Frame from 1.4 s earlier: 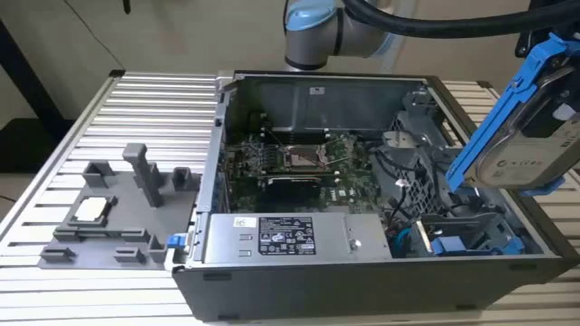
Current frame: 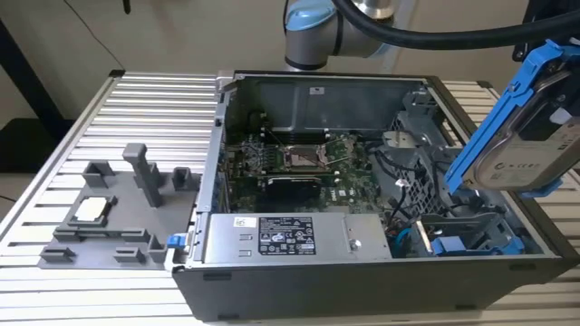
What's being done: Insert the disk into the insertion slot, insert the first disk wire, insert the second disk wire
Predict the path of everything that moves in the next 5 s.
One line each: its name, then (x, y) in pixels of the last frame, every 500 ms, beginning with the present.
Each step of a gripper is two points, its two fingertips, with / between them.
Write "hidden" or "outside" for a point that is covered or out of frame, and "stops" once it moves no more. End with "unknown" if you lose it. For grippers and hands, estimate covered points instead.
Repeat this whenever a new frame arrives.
hard disk in blue caddy: (544, 125) (541, 129) (538, 133) (535, 137) (532, 140) (530, 142) (527, 146) (525, 150) (523, 153) (521, 156) (519, 160)
gripper: (514, 119)/(530, 135) (512, 121)/(528, 138) (508, 127)/(523, 144) (504, 132)/(519, 148) (502, 134)/(517, 151) (501, 136)/(515, 153) (498, 140)/(512, 156) (495, 144)/(508, 161) (492, 148)/(506, 164) (490, 151)/(503, 167) (488, 154)/(501, 171)

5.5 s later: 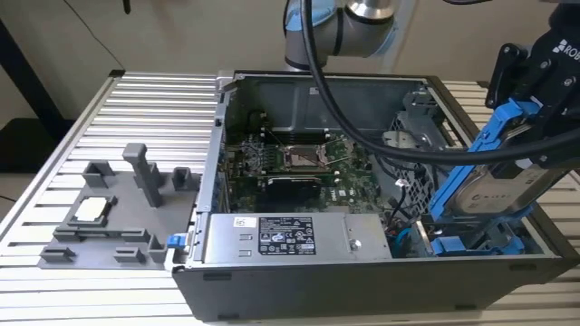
hard disk in blue caddy: (517, 163) (516, 166) (515, 169) (514, 172) (511, 177) (507, 180) (504, 183) (501, 186) (498, 189) (495, 193) (492, 197)
gripper: (488, 157)/(502, 173) (489, 159)/(502, 175) (489, 162)/(502, 179) (489, 166)/(502, 182) (486, 169)/(498, 186) (483, 173)/(495, 189) (481, 175)/(493, 191) (478, 178)/(490, 194) (476, 180)/(487, 197) (473, 185)/(483, 201) (469, 189)/(479, 205)

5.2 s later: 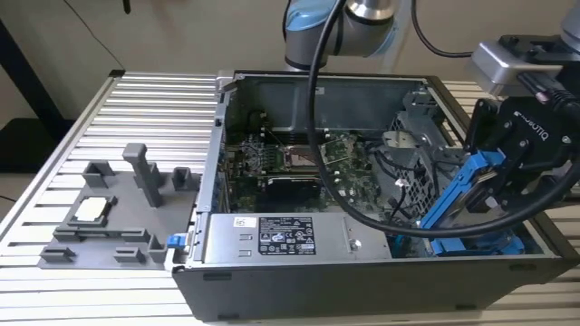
hard disk in blue caddy: (490, 199) (487, 202) (484, 205) (481, 207) (481, 208) (480, 210) (469, 227) (457, 244) stops
gripper: (467, 191)/(477, 207) (463, 193)/(472, 209) (459, 194)/(468, 210) (456, 198)/(465, 213) (455, 200)/(463, 216) (455, 200)/(463, 215) (454, 199)/(464, 216) (454, 197)/(465, 218) (459, 189)/(472, 210) (468, 177)/(482, 198) (473, 173)/(488, 194)

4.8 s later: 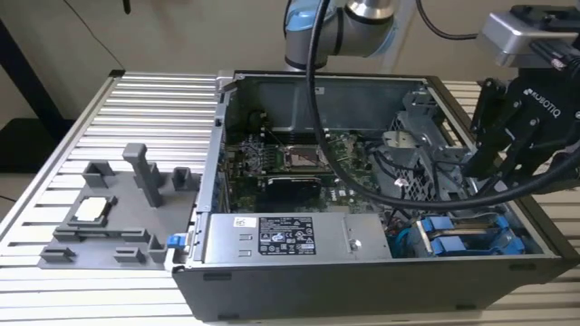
gripper: (471, 173)/(485, 195) (479, 171)/(493, 193) (489, 168)/(503, 190) (492, 167)/(508, 188) (489, 165)/(506, 186) (490, 164)/(507, 184) (488, 163)/(505, 183) (484, 161)/(501, 181) (482, 162)/(499, 181) stops

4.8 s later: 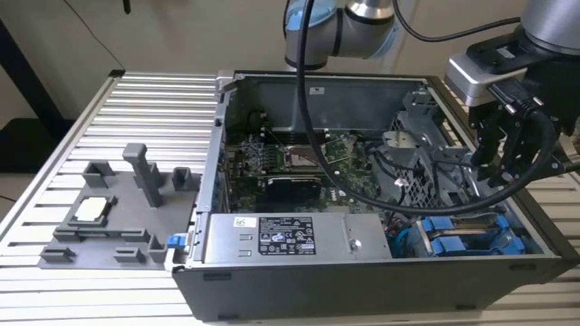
gripper: (480, 161)/(496, 180) (481, 162)/(495, 179) (485, 168)/(490, 174) (486, 168)/(490, 174) (485, 170)/(490, 176) (486, 172)/(490, 178) (488, 173)/(493, 179) (490, 173)/(495, 179) (492, 176)/(496, 182) (497, 185)/(502, 192) (499, 190)/(504, 197)

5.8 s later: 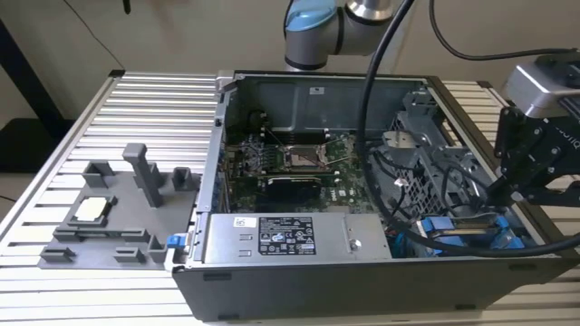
gripper: (496, 193)/(501, 200) (493, 196)/(498, 203) (491, 198)/(495, 205) (491, 198)/(495, 205) (490, 200)/(494, 206) (489, 202)/(493, 208) (488, 203)/(493, 210) (488, 205)/(492, 211) stops

